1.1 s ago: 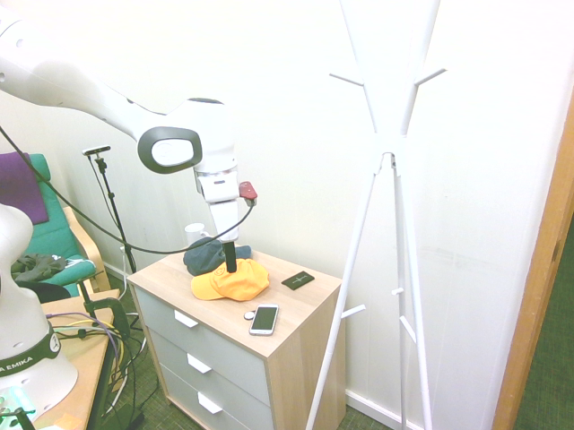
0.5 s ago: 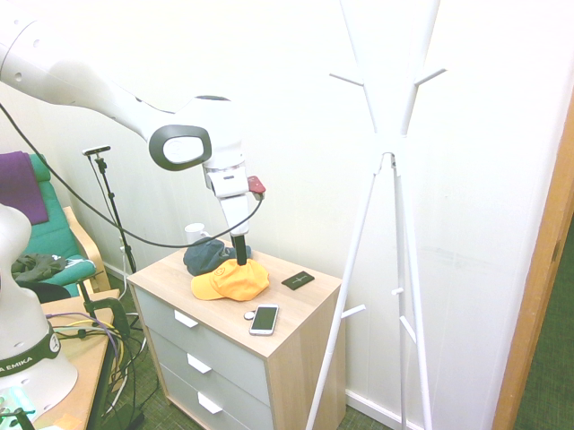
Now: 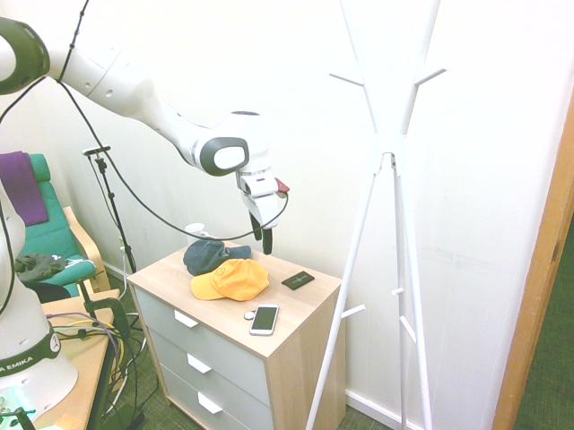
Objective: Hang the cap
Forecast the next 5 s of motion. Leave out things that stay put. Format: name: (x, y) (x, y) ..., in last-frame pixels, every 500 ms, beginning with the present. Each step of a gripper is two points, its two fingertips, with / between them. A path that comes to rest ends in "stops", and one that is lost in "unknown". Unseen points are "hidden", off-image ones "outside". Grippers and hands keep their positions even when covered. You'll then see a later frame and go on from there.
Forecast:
yellow cap: (231, 279) (231, 279) (231, 279) (231, 279) (231, 279) (231, 280) (233, 281) (252, 277) (269, 260) (276, 240) (283, 218)
gripper: (267, 250)/(258, 237) (271, 251)/(261, 240) (252, 257)/(242, 248) (249, 264)/(240, 255) (251, 265)/(242, 257) (250, 264)/(244, 259) (249, 263)/(248, 262) (259, 256)/(257, 255) (267, 236)/(265, 236) (271, 205)/(270, 206) (280, 187)/(279, 189)

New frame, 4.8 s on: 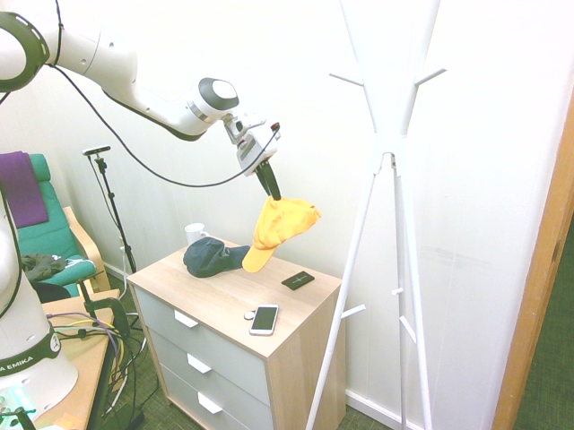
yellow cap: (281, 229) (287, 202) (300, 162) (306, 121) (306, 90) (299, 78) (300, 73) (308, 106) (311, 113) (325, 127) (333, 136)
gripper: (276, 196)/(275, 197) (281, 166)/(280, 168) (293, 124)/(292, 127) (298, 81)/(297, 85) (298, 48)/(298, 52) (288, 40)/(288, 45) (291, 34)/(291, 39) (294, 68)/(294, 72) (295, 72)/(294, 79) (296, 62)/(294, 87) (301, 58)/(294, 83)

